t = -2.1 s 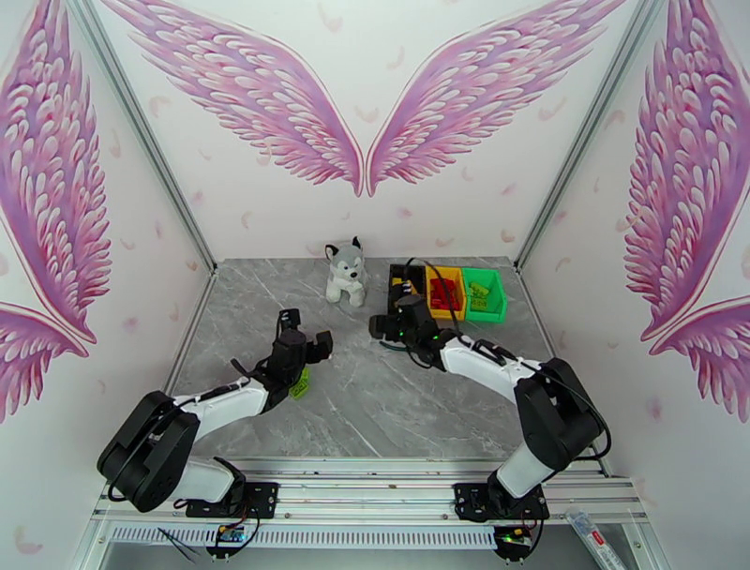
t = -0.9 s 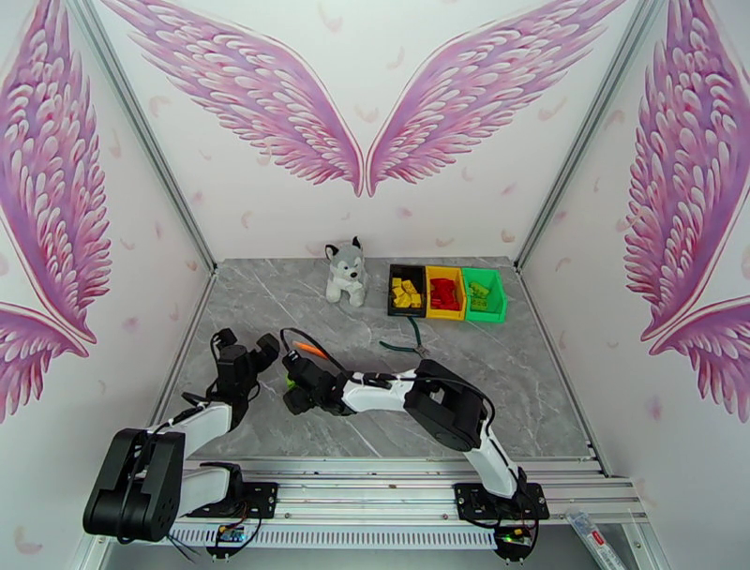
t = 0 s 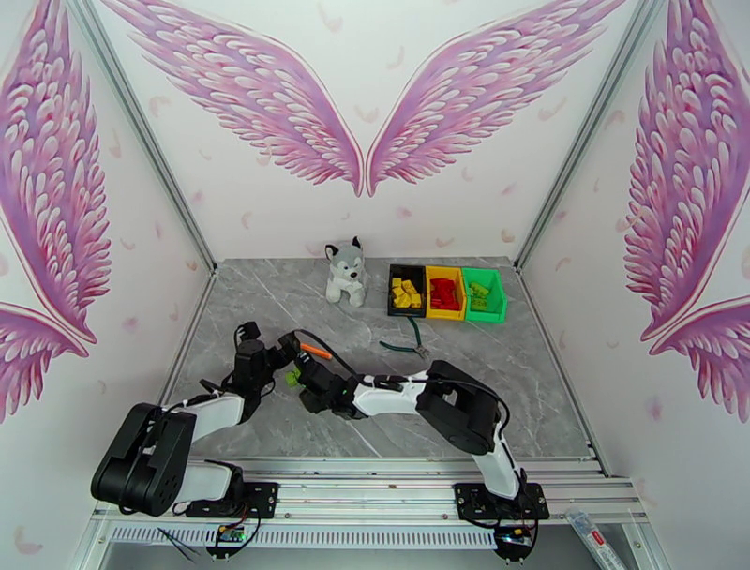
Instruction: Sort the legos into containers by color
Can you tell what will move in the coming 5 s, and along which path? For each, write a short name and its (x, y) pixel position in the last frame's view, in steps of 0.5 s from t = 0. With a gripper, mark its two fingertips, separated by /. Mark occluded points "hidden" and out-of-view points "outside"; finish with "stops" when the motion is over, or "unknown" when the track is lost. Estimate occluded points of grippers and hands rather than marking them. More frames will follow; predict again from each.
left gripper: (250, 345)/(289, 344) (288, 335)/(327, 339) (359, 325)/(393, 340) (395, 322)/(426, 342) (367, 325)/(400, 340) (315, 324)/(352, 332) (261, 333)/(300, 332) (231, 346)/(270, 342) (232, 347)/(271, 342) (262, 339)/(301, 339) (292, 331)/(330, 336)
right gripper: (308, 398)/(320, 386) (374, 354)/(388, 346) (436, 318)/(450, 314) (476, 294)/(489, 295) (473, 290)/(495, 293) (426, 304)/(460, 300) (339, 347)/(370, 330) (299, 388)/(318, 367) (302, 377)/(316, 362) (339, 361)/(352, 350) (376, 345)/(389, 337)

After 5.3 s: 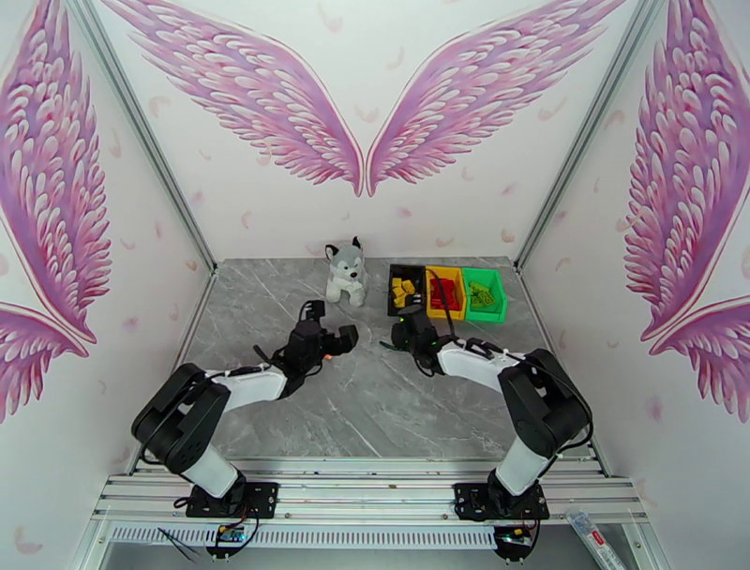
left gripper: (311, 326)/(348, 334) (367, 316)/(399, 331) (405, 310)/(435, 330) (366, 317)/(399, 332) (310, 321)/(348, 327) (244, 337)/(283, 334) (213, 351)/(252, 342) (207, 354)/(246, 343) (239, 342)/(278, 336) (307, 315)/(346, 321) (354, 320)/(388, 333)
right gripper: (398, 335)/(411, 330) (443, 313)/(456, 311) (478, 291)/(495, 294) (458, 284)/(490, 288) (405, 301)/(441, 295) (323, 347)/(351, 326) (286, 374)/(304, 353) (283, 374)/(293, 362) (326, 352)/(336, 344) (411, 307)/(424, 304) (453, 290)/(473, 291)

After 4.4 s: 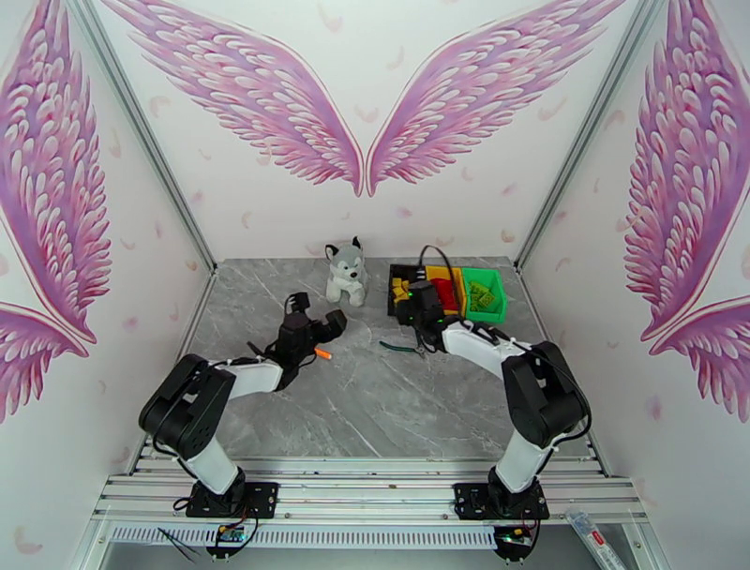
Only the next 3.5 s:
left gripper: (298, 314)/(337, 319) (345, 319)/(380, 331) (373, 322)/(406, 338) (325, 318)/(368, 328) (277, 314)/(330, 317) (243, 316)/(300, 314) (231, 326)/(282, 322) (218, 336)/(265, 329)
right gripper: (403, 311)/(415, 306) (445, 293)/(463, 294) (478, 283)/(503, 288) (475, 301)/(513, 308) (473, 319)/(522, 329) (467, 330)/(522, 340) (458, 331)/(508, 337) (448, 333)/(495, 334)

